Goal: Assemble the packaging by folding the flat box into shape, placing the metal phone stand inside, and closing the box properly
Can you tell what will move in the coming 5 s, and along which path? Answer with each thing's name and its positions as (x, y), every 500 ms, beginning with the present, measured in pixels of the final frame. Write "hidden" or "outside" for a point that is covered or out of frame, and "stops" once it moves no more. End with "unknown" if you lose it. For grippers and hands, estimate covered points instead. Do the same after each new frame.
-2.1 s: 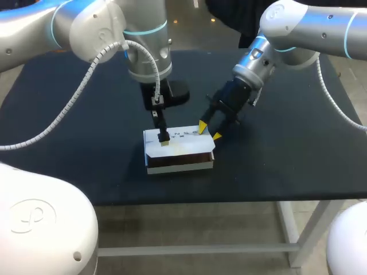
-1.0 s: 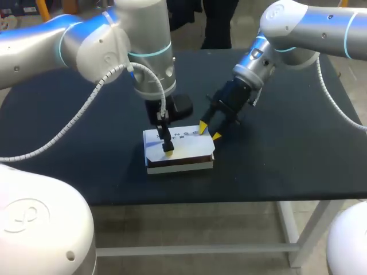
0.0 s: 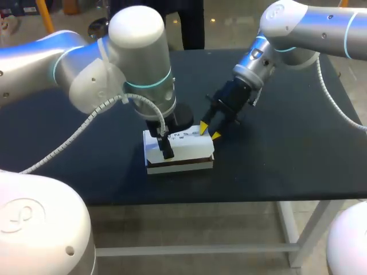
robot's left gripper: (166, 146) (168, 146) (170, 147) (171, 149) (171, 151) (171, 155) stops
robot's right gripper: (208, 136) (208, 136) (208, 136) (208, 136) (210, 137) (212, 137) (210, 137) (211, 144) (211, 147) stops

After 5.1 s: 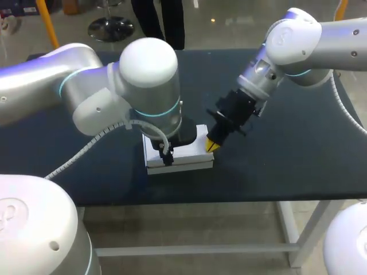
robot's left gripper: (168, 153) (152, 146) (151, 153) (151, 155) (154, 154) (154, 154) (163, 152) (178, 159) (180, 159) (189, 173) (186, 184)
robot's right gripper: (210, 149) (210, 148) (210, 149) (210, 154) (209, 147) (210, 150) (225, 122) (255, 106) (259, 106) (276, 99) (283, 98)

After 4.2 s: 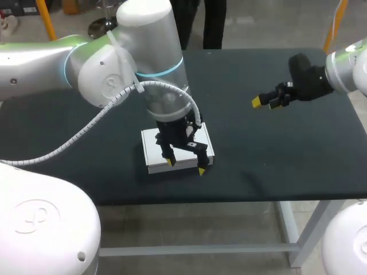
white cardboard box: (178, 148) (178, 148) (178, 148) (178, 148) (177, 146) (176, 138) (174, 126) (173, 114) (172, 102) (171, 91) (168, 81)
robot's left gripper: (185, 164) (190, 179) (184, 181) (187, 173) (188, 166) (181, 159) (176, 144) (175, 131) (176, 117) (175, 104) (171, 93)
robot's right gripper: (265, 105) (280, 98) (283, 98) stops

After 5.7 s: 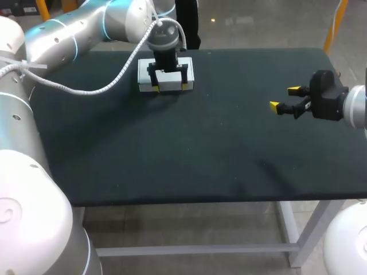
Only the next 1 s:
robot's left gripper: (170, 86) (166, 92) (155, 105)

